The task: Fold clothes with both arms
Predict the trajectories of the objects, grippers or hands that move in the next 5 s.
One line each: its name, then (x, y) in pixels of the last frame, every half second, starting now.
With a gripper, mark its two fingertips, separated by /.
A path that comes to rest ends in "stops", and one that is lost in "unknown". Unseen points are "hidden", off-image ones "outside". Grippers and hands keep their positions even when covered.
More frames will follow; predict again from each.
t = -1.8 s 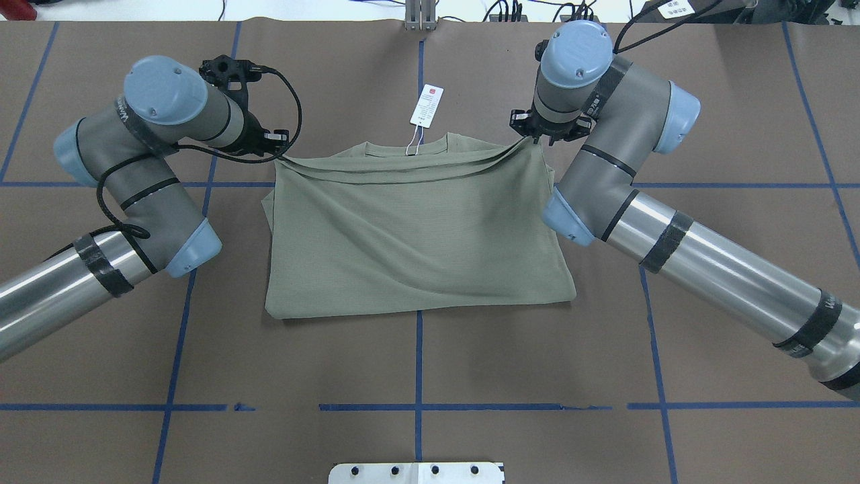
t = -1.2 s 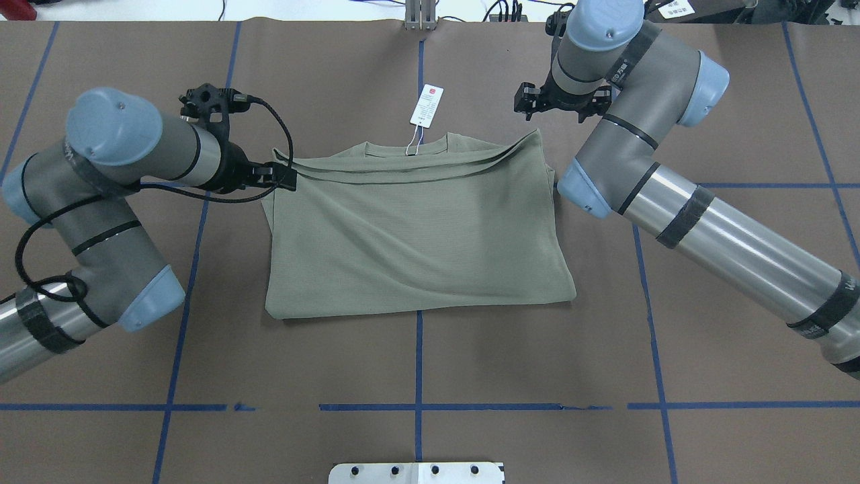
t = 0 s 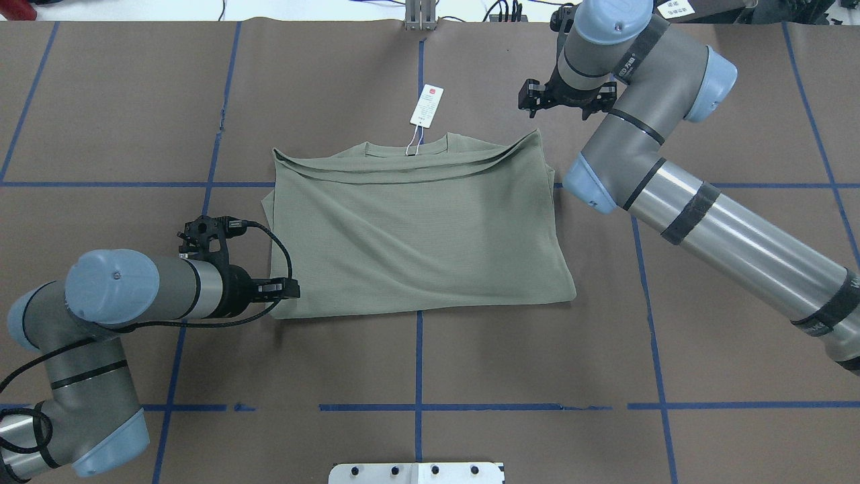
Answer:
olive green T-shirt: (418, 229) (417, 228) (402, 226) (365, 212) (339, 194) (328, 185) (316, 177) stops
robot's left gripper: (268, 294)/(298, 291) (284, 295)/(285, 295) (252, 281)/(253, 281) (198, 182)/(199, 182) (202, 97)/(203, 97) (191, 59)/(207, 64) (180, 65)/(223, 78) (180, 68)/(223, 80) stops
robot's right gripper: (533, 114)/(580, 115) (533, 114)/(580, 115) (534, 115)/(582, 116) (534, 115)/(582, 117) (532, 114)/(580, 116) (510, 117)/(558, 121) (428, 132)/(472, 146) (398, 159)/(428, 168) (400, 168)/(421, 173) (406, 171)/(425, 174) (411, 171)/(419, 173)

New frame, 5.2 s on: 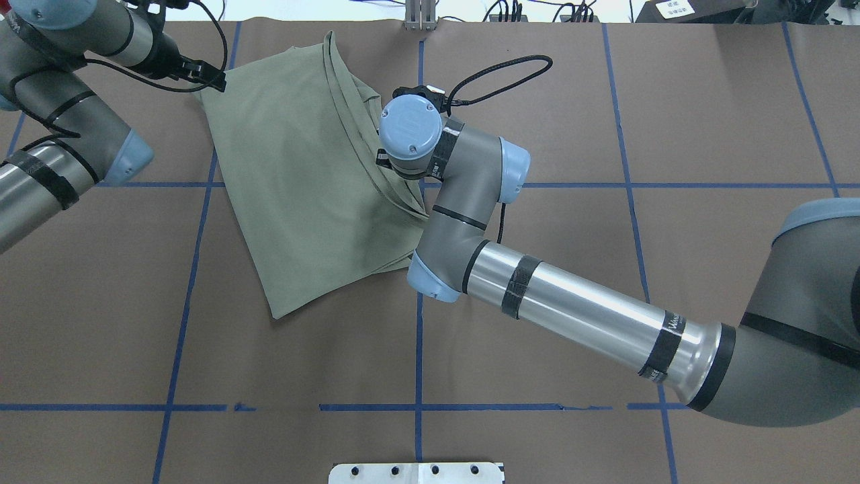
olive green T-shirt: (316, 176) (328, 181) (382, 210) (410, 237) stops
robot's right gripper: (413, 170)/(414, 170) (430, 172)/(430, 172) (484, 229)/(484, 229) (508, 283)/(508, 283) (490, 290)/(519, 289) (451, 296)/(501, 290) (460, 310)/(499, 300) (470, 319)/(508, 307) (496, 316)/(530, 304) (534, 313)/(554, 306) (495, 289)/(513, 284)

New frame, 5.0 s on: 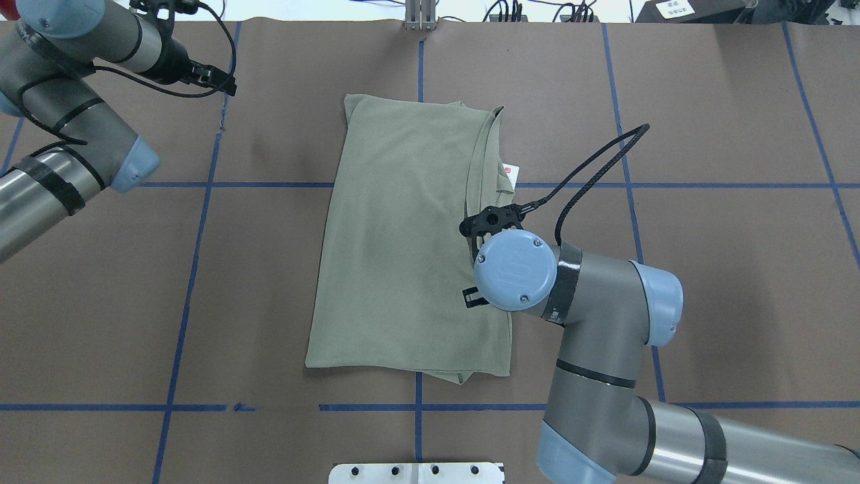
robot's left gripper: (192, 78)/(233, 90) (193, 79)/(234, 91) (193, 79)/(234, 91) (193, 79)/(235, 91) (193, 79)/(235, 91) (193, 79)/(235, 91) (194, 80)/(235, 92) (194, 80)/(235, 92) (195, 81)/(236, 93) (217, 105)/(258, 112) (239, 181)/(280, 180)
robot's right gripper: (499, 293)/(517, 288) (467, 261)/(487, 256) (477, 259)/(499, 253) (511, 258)/(533, 251) (532, 251)/(556, 242) (479, 211)/(520, 201) (473, 202)/(513, 194) (499, 210)/(537, 199) (535, 204)/(575, 190) (520, 191)/(568, 181) (517, 210)/(563, 219)

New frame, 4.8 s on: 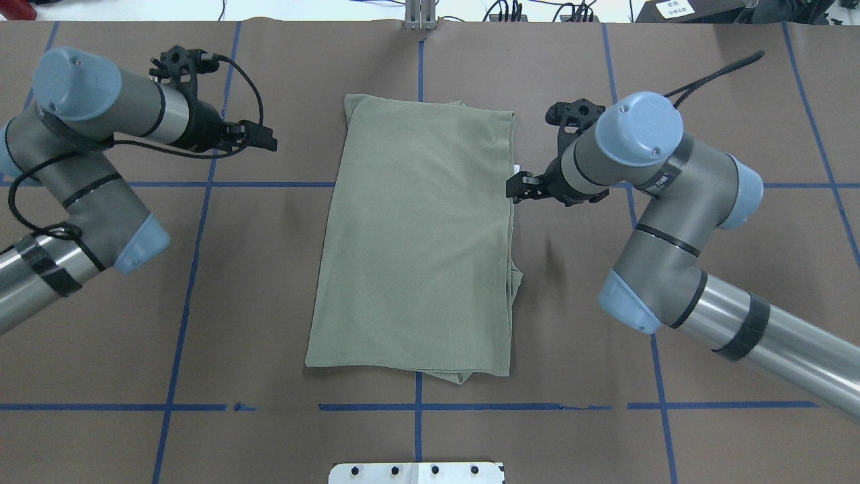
robot's left gripper: (232, 145)/(273, 146) (257, 252)/(299, 245) (291, 326)/(327, 310) (300, 351)/(335, 336) (304, 356)/(337, 341) (309, 362)/(340, 348) (326, 357)/(332, 354) stops
robot's right gripper: (516, 198)/(563, 200) (514, 233)/(559, 252) (511, 247)/(555, 268) (509, 248)/(554, 268) (508, 247)/(552, 268) (508, 247)/(552, 268) (502, 252)/(547, 274) (482, 288)/(524, 320) (465, 337)/(506, 374) (460, 341)/(500, 375) (456, 338)/(494, 371)

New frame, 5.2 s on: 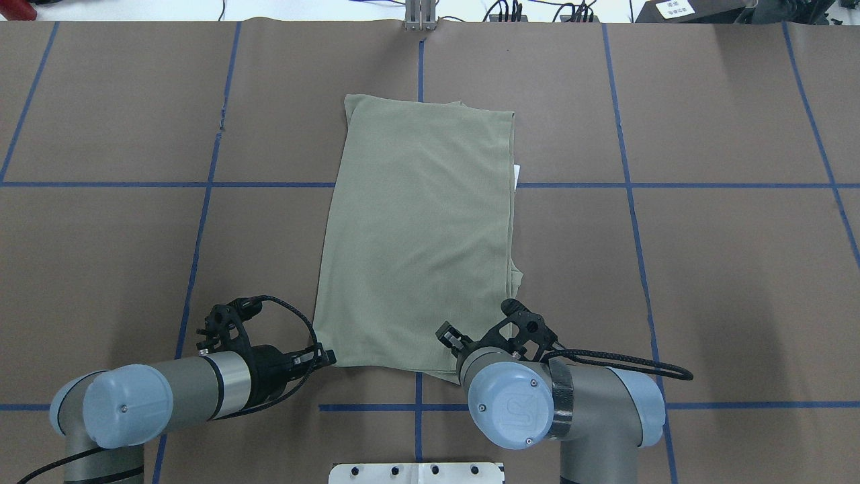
olive green T-shirt: (418, 238) (418, 238) (419, 238) (421, 238) (422, 266) (419, 283) (417, 287) (417, 280) (417, 274) (420, 266) (421, 263)
robot's left gripper: (332, 356)/(333, 355) (332, 355)/(333, 355) (333, 355)/(334, 355) (335, 357)/(336, 356) (337, 382)/(338, 382) (314, 407)/(316, 406) (343, 307)/(345, 306) (338, 236)/(340, 236) (335, 219)/(337, 218) (338, 210)/(339, 210) (310, 192)/(342, 191)
robot's right gripper: (453, 336)/(489, 369) (454, 338)/(485, 366) (455, 341)/(477, 361) (463, 347)/(465, 349) (474, 347)/(477, 349) (494, 359)/(497, 362) (482, 298)/(485, 300) (475, 249)/(478, 250) (464, 223)/(467, 224) (471, 210)/(473, 211) (443, 199)/(475, 210)

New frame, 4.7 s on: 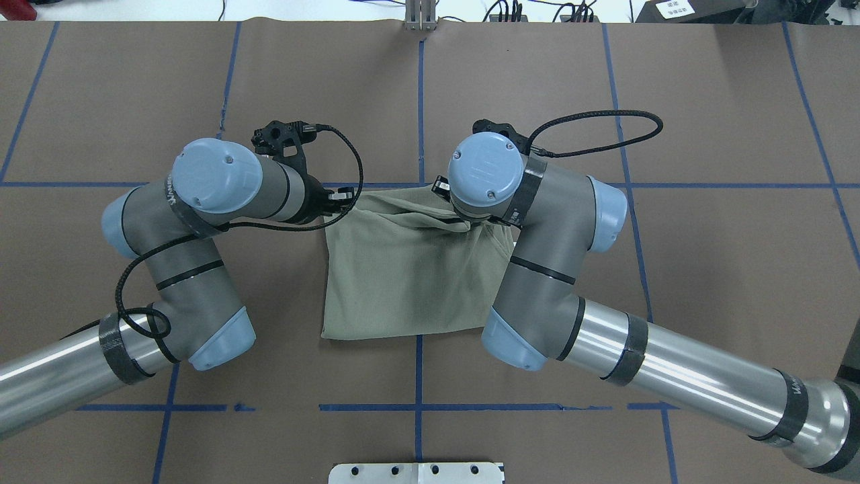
olive green T-shirt: (421, 263) (421, 263) (421, 262) (421, 262) (421, 261) (421, 261) (421, 261) (421, 261) (421, 261) (415, 254) (409, 246)
robot's left gripper: (335, 208)/(341, 207) (291, 181)/(337, 181) (282, 176)/(328, 177) (282, 176)/(328, 177) (283, 176)/(330, 177) (282, 176)/(328, 177) (249, 169)/(296, 171) (269, 193)/(317, 197) (307, 234)/(354, 241) (311, 226)/(357, 234) (291, 163)/(338, 169)
robot's right gripper: (466, 206)/(474, 210) (427, 204)/(475, 218) (420, 250)/(469, 254) (449, 223)/(497, 220) (500, 164)/(547, 155) (511, 135)/(559, 127) (560, 106)/(609, 99) (594, 94)/(643, 84) stops

